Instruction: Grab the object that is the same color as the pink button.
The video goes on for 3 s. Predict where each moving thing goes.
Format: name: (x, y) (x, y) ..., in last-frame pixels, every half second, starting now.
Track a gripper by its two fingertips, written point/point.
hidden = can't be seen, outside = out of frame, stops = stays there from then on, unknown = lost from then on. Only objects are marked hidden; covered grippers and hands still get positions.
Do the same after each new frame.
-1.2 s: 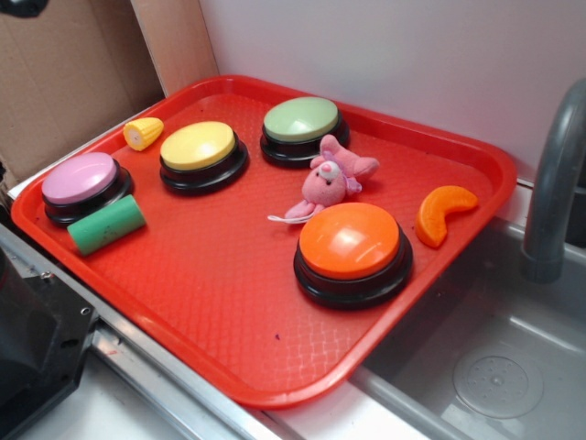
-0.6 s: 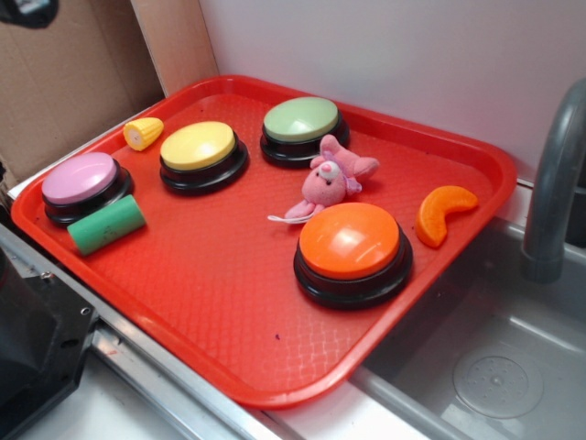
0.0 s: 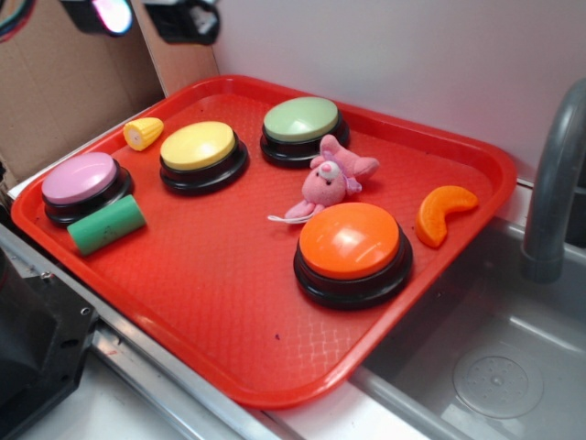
pink plush bunny: (332, 179) (332, 179) (332, 179) (335, 177) (331, 180) (284, 137) (172, 61)
robot's right gripper: (134, 41)/(202, 45) (230, 89)/(300, 83) (290, 160)/(357, 154) (319, 187)/(384, 181) (334, 186)/(376, 182) (295, 142)/(331, 143) (193, 67)/(225, 66)

